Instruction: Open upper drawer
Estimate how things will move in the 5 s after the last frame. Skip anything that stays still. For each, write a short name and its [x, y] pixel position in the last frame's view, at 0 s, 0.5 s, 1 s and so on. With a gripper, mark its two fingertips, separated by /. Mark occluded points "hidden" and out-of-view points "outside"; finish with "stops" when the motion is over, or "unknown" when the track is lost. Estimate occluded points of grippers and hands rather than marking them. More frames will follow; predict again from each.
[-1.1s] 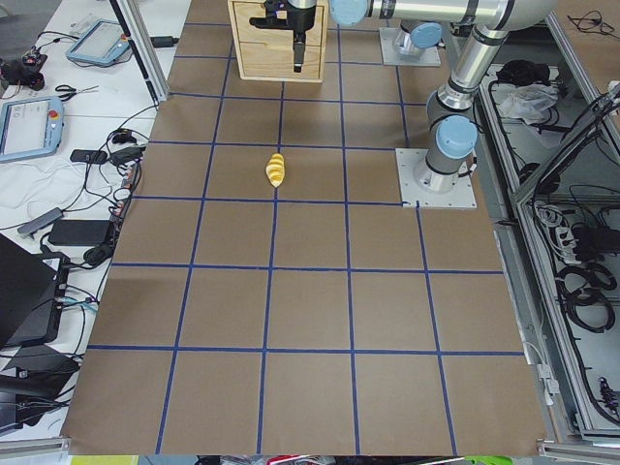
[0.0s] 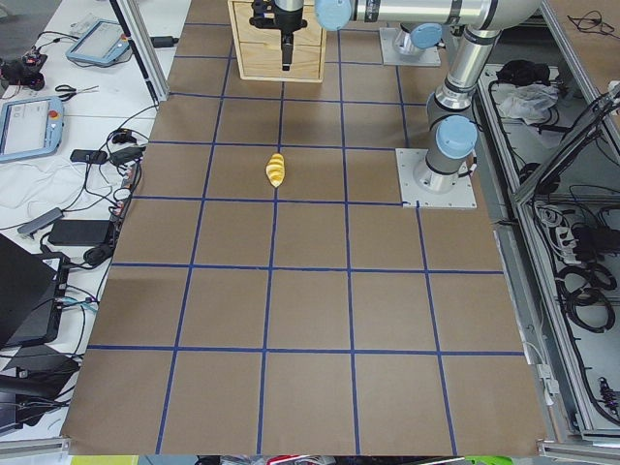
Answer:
black two-finger gripper: [286, 71]/[286, 67] [276, 67]/[277, 63] [274, 60]/[275, 56] [273, 52]/[273, 48] [271, 44]/[271, 40] [273, 45]/[273, 42] [274, 47]/[274, 44] [274, 49]/[274, 45] [274, 50]/[274, 46] stops

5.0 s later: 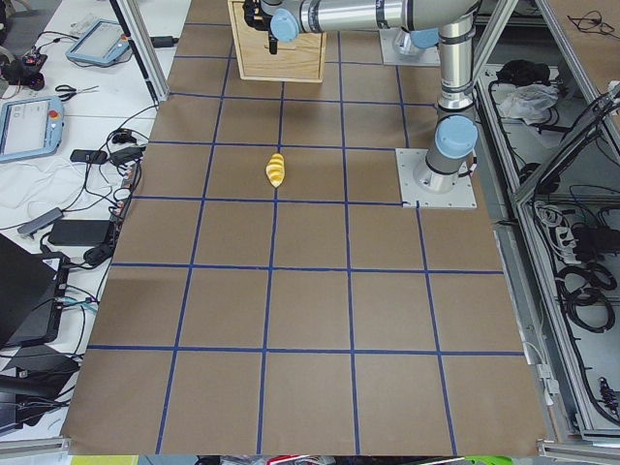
wooden drawer with black handle: [279, 13] [279, 16] [278, 20] [278, 24] [277, 28] [277, 32] [277, 36] [277, 40] stops
black two-finger gripper: [273, 54]/[273, 50] [269, 59]/[269, 56] [264, 65]/[264, 61] [262, 69]/[262, 65] [260, 73]/[260, 69] [259, 77]/[259, 73] [259, 79]/[259, 76] [269, 78]/[269, 73] [278, 76]/[278, 72] [288, 76]/[289, 70] [291, 73]/[291, 67]

